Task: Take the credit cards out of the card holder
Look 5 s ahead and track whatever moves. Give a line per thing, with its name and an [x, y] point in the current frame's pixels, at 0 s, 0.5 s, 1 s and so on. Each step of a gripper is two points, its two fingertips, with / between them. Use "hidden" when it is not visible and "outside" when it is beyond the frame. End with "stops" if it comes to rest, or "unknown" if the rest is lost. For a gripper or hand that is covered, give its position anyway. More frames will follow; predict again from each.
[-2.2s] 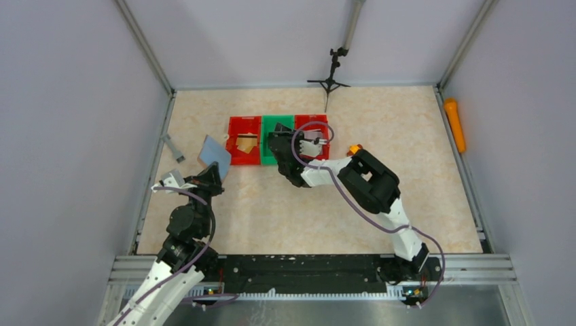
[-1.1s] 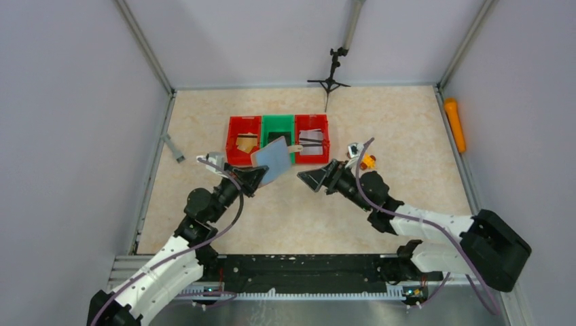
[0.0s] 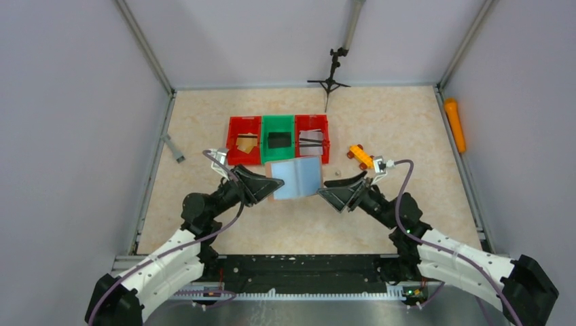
brown card holder with blue lining: [294, 177] [305, 178] [310, 185] [311, 186] [320, 191] [323, 198] [321, 204] [317, 204] stops
robot's left gripper: [283, 180]/[283, 180] [292, 180]/[292, 180] [306, 184]/[306, 184] [311, 186]/[311, 186] [316, 196]/[322, 196] [311, 207]/[321, 207] [309, 207]/[314, 208] [299, 207]/[305, 207] [304, 207]/[305, 207] [314, 198]/[314, 198] [314, 202]/[314, 202]
robot's right gripper: [319, 188]/[324, 181] [324, 181]/[324, 181] [318, 185]/[318, 185] [314, 187]/[314, 187] [330, 187]/[331, 187] [331, 195]/[339, 194] [312, 200]/[323, 199] [302, 204]/[319, 203] [308, 203]/[316, 202] [314, 204]/[317, 205] [318, 201]/[318, 201]

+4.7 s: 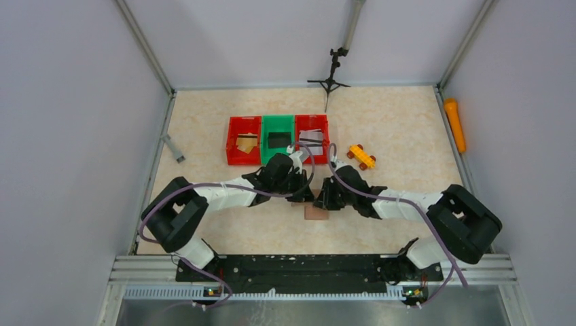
robot's left gripper: [315, 200]/[315, 200] [313, 202]/[313, 202] [312, 202]/[312, 202] [312, 201]/[312, 201] [312, 201]/[312, 201] [305, 197]/[308, 197] [237, 162]/[262, 158] [197, 170]/[221, 163] [198, 165]/[222, 160] [199, 158]/[223, 155] [195, 158]/[219, 154]
robot's right gripper: [314, 204]/[316, 204] [321, 206]/[321, 206] [326, 210]/[326, 210] [324, 201]/[324, 201] [321, 193]/[321, 193] [325, 183]/[326, 183] [365, 160]/[385, 161] [388, 155]/[413, 161] [397, 156]/[421, 161] [395, 151]/[421, 158] [395, 150]/[421, 157]

